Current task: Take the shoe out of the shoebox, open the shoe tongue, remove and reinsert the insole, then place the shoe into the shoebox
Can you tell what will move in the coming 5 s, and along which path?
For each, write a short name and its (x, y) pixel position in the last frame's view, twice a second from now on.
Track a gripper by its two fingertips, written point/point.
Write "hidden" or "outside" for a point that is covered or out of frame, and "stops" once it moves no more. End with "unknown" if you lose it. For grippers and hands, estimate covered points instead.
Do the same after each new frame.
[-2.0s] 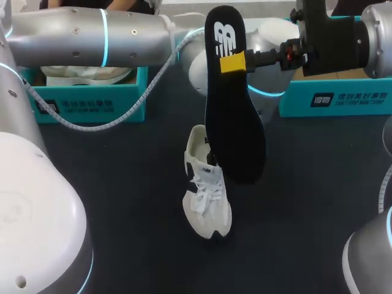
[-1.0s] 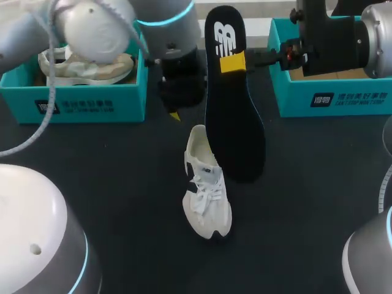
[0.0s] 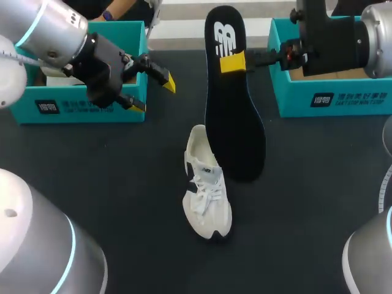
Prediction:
black and blue insole: (233, 101) (235, 98) (234, 106) (222, 109) (211, 112) (199, 115) (207, 121) (206, 115) (200, 109) (176, 101) (164, 99)
robot's left gripper: (173, 92)/(146, 110) (171, 85)/(151, 108) (167, 75)/(158, 104) (172, 73)/(170, 104) (184, 82)/(185, 112) (201, 93)/(202, 122) (202, 108)/(202, 123) (207, 117)/(208, 121) (201, 109)/(202, 111) (175, 96)/(175, 98) (165, 97)/(165, 99)
robot's right gripper: (220, 69)/(221, 69) (223, 65)/(223, 65) (225, 70)/(225, 70) (217, 71)/(217, 72) (200, 77)/(200, 78) (195, 80)/(195, 81) (204, 86)/(204, 87) (202, 84)/(202, 85) (199, 80)/(200, 90) (208, 77)/(211, 104) (235, 85)/(236, 113)

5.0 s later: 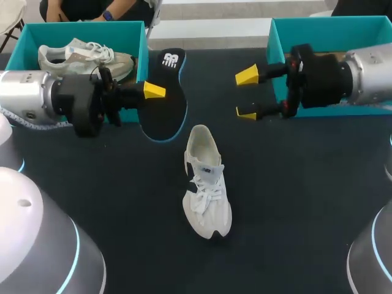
black and blue insole: (164, 99) (164, 100) (164, 105) (165, 103) (165, 96) (167, 102) (172, 113) (175, 129) (176, 132) (178, 129) (177, 129)
robot's left gripper: (165, 97)/(165, 99) (165, 97)/(165, 99) (163, 105)/(163, 108) (165, 104)/(165, 106) (166, 101)/(165, 103) (167, 101)/(167, 102) (171, 104)/(171, 104) (174, 113)/(174, 111) (176, 112)/(176, 110) stops
robot's right gripper: (236, 85)/(237, 113) (237, 86)/(238, 113) (237, 86)/(238, 113) (237, 86)/(238, 113) (237, 86)/(238, 113) (237, 86)/(238, 113) (237, 86)/(238, 113) (237, 86)/(238, 113) (228, 90)/(237, 115) (206, 74)/(229, 101) (183, 63)/(219, 82)

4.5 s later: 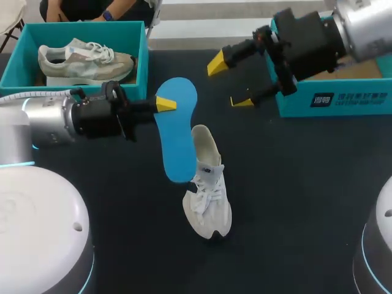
black and blue insole: (178, 129) (177, 129) (177, 129) (176, 131) (175, 132) (175, 134) (172, 133) (167, 132) (165, 133) (163, 133) (161, 133)
robot's left gripper: (176, 110)/(176, 108) (177, 110)/(176, 108) (176, 110)/(175, 108) (175, 111)/(175, 109) (175, 113)/(174, 111) (175, 115)/(174, 112) (171, 113)/(170, 111) (165, 113)/(165, 111) (163, 115)/(163, 113) stops
robot's right gripper: (208, 76)/(230, 103) (184, 63)/(219, 83) (181, 68)/(221, 81) (168, 78)/(212, 79) (155, 82)/(201, 77) (152, 86)/(198, 80) (158, 86)/(202, 86) (181, 97)/(220, 103) (194, 105)/(222, 118) (197, 106)/(212, 125) (204, 109)/(205, 131)

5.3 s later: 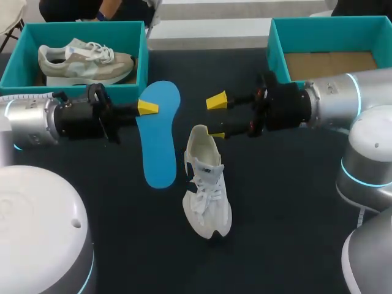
black and blue insole: (158, 132) (150, 130) (143, 102) (139, 87) (137, 79) (137, 80) (140, 88) (142, 96) (145, 100) (151, 103) (166, 107)
robot's left gripper: (159, 114)/(158, 112) (151, 112)/(151, 110) (141, 91)/(140, 90) (138, 86)/(137, 86) (138, 85)/(137, 87) (138, 88)/(138, 90) (141, 92)/(141, 94) (142, 99)/(142, 102) (143, 99)/(143, 101) (150, 104)/(150, 105) (168, 108)/(168, 110)
robot's right gripper: (206, 110)/(206, 132) (211, 110)/(211, 134) (211, 110)/(211, 133) (211, 110)/(211, 133) (211, 110)/(211, 133) (211, 110)/(211, 133) (211, 110)/(211, 133) (211, 110)/(211, 133) (211, 110)/(211, 133) (202, 112)/(203, 134) (182, 111)/(185, 133)

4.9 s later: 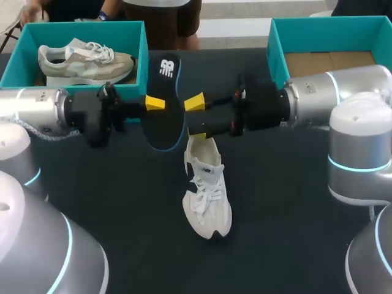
black and blue insole: (164, 106) (177, 109) (183, 112) (184, 114) (188, 103) (192, 90) (195, 79) (195, 79) (195, 78) (199, 75) (205, 75)
robot's left gripper: (164, 108)/(164, 110) (181, 110)/(181, 112) (183, 114)/(184, 115) (184, 113)/(185, 114) (166, 100)/(168, 119) (144, 98)/(144, 134) (149, 110)/(143, 146) (152, 109)/(143, 143) (152, 109)/(143, 142) (152, 108)/(143, 142) (153, 116)/(146, 148)
robot's right gripper: (185, 111)/(188, 133) (178, 120)/(179, 130) (178, 121)/(179, 128) (177, 125)/(178, 127) (183, 121)/(183, 122) (192, 108)/(192, 108) (190, 103)/(190, 103) (190, 102)/(190, 102) (189, 104)/(189, 104) (196, 103)/(197, 103) (202, 100)/(202, 100)

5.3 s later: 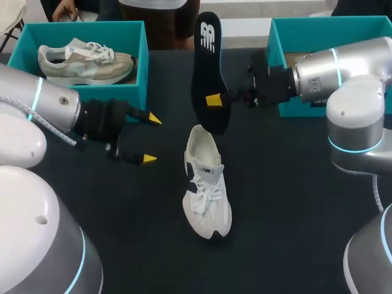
black and blue insole: (209, 76) (210, 80) (211, 81) (204, 89) (200, 97) (200, 104) (200, 110) (200, 116) (200, 125) (202, 128) (203, 131)
robot's left gripper: (159, 128)/(155, 159) (173, 131)/(171, 161) (176, 136)/(172, 166) (182, 137)/(179, 165) (177, 136)/(175, 164) (180, 137)/(179, 165) stops
robot's right gripper: (207, 104)/(207, 103) (208, 107)/(208, 106) (208, 108)/(208, 107) (203, 113)/(203, 113) (195, 124)/(195, 124) (196, 132)/(196, 132) (195, 133)/(196, 133) (195, 139)/(196, 139) (196, 157)/(196, 156) (198, 156)/(198, 152) (196, 148)/(196, 144)

